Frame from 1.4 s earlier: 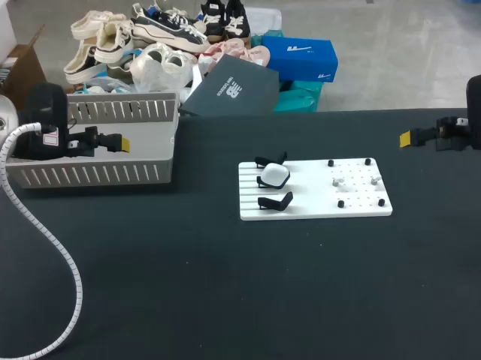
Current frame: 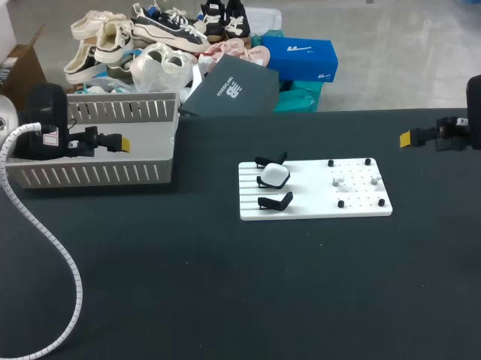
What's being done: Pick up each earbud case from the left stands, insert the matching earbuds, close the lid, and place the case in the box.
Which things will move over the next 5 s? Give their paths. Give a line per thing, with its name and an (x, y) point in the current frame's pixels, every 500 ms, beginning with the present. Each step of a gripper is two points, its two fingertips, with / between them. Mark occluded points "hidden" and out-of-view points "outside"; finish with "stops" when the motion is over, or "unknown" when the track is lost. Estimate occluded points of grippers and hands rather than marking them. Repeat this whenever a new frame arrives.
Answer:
robot's left gripper: (94, 152)/(128, 147) (94, 152)/(128, 147) (109, 143)/(141, 147) (140, 130)/(159, 150) (190, 137)/(197, 168) (218, 143)/(222, 174) (236, 152)/(239, 179) (241, 160)/(243, 174) (254, 164)/(256, 181) (262, 168)/(265, 185) (267, 167)/(271, 184)

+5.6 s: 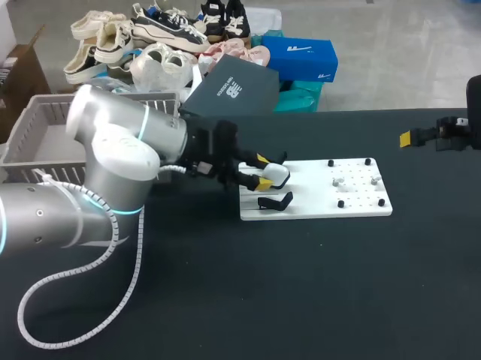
white earbud case: (275, 175) (275, 175) (275, 175) (276, 173) (277, 167) (279, 161) (283, 162) (286, 163) (288, 164) (300, 169) (306, 170)
robot's left gripper: (269, 168)/(271, 185) (270, 170)/(272, 185) (271, 171)/(273, 183) (273, 174)/(274, 182) (270, 166)/(271, 174) (275, 152)/(275, 162) (283, 162)/(283, 172) (285, 162)/(285, 173) (285, 162)/(285, 172) (298, 168)/(299, 179) (307, 168)/(308, 178)

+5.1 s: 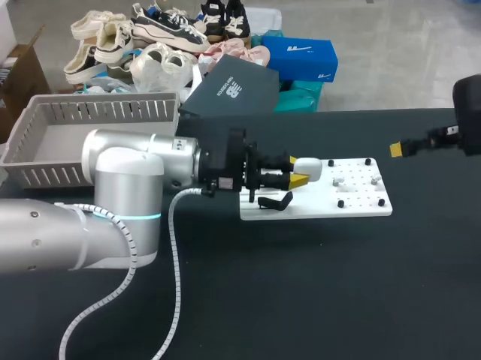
robot's right gripper: (394, 152)/(426, 145) (367, 174)/(397, 158) (342, 180)/(372, 163) (327, 185)/(358, 168) (315, 182)/(346, 167) (311, 180)/(343, 164) (311, 179)/(344, 162) (313, 178)/(345, 162) (313, 176)/(346, 160) (312, 161)/(345, 143) (357, 159)/(393, 139)

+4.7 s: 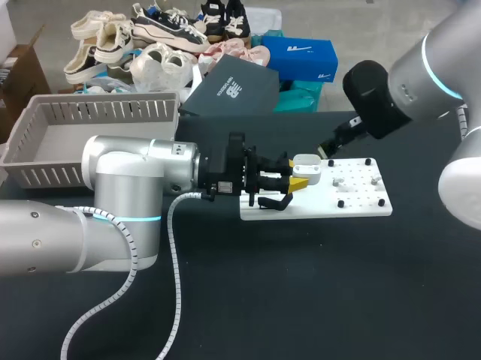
white earbud: (376, 179) (376, 179) (376, 179) (376, 179) (376, 179) (376, 179) (376, 179) (376, 179) (376, 177) hidden (340, 165)
robot's right gripper: (327, 153)/(360, 134) (368, 170)/(405, 149) (369, 181)/(400, 161) (372, 178)/(390, 167) (371, 183)/(390, 171) (371, 183)/(387, 174) (373, 183)/(386, 176) (375, 181)/(382, 178) (376, 178)/(382, 175) (380, 157)/(386, 154) (355, 152)/(361, 147)

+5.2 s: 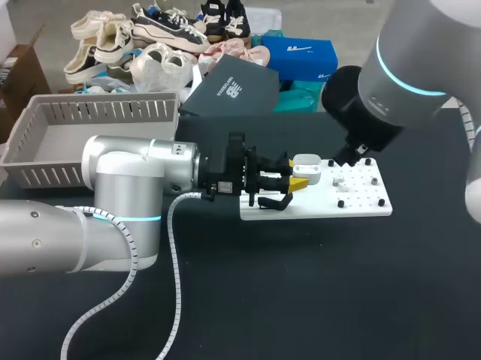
white earbud: (340, 165) (322, 163) (328, 163) (333, 163) (338, 165) (343, 168) (348, 173) (346, 177) (326, 165) (317, 162) (315, 160)
robot's right gripper: (350, 160)/(355, 155) (332, 163)/(338, 157) (329, 158)/(335, 154) (331, 159)/(339, 157) (332, 162)/(340, 159) (349, 165)/(357, 164) (346, 175)/(354, 174) (341, 179)/(349, 180) (321, 167)/(329, 168) (316, 165)/(324, 166) (316, 164)/(324, 164)

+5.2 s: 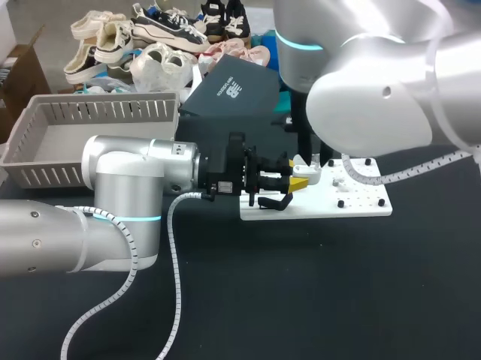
white earbud case: (307, 170) (307, 170) (307, 170) (307, 170) (307, 170) (306, 170) (304, 171) (303, 172) (301, 172) (298, 173) (295, 173)
white earbud: (315, 160) (315, 160) (314, 162) (314, 165) (313, 168) (313, 169) (311, 170) (310, 170) (307, 171) (305, 172) (302, 172)
robot's left gripper: (307, 172)/(307, 182) (306, 172)/(307, 182) (306, 172)/(307, 182) (307, 172)/(307, 182) (307, 172)/(307, 182) (307, 172)/(307, 182) (307, 172)/(307, 182) (305, 173)/(306, 183) (295, 175)/(296, 185) stops
robot's right gripper: (314, 163)/(323, 164) (314, 163)/(322, 164) (314, 165)/(322, 166) (313, 167)/(322, 167) (308, 164)/(322, 165) (325, 149)/(349, 152) (362, 151)/(397, 159) (356, 164)/(386, 172) (345, 169)/(370, 177) (335, 174)/(358, 181) (334, 177)/(353, 183)

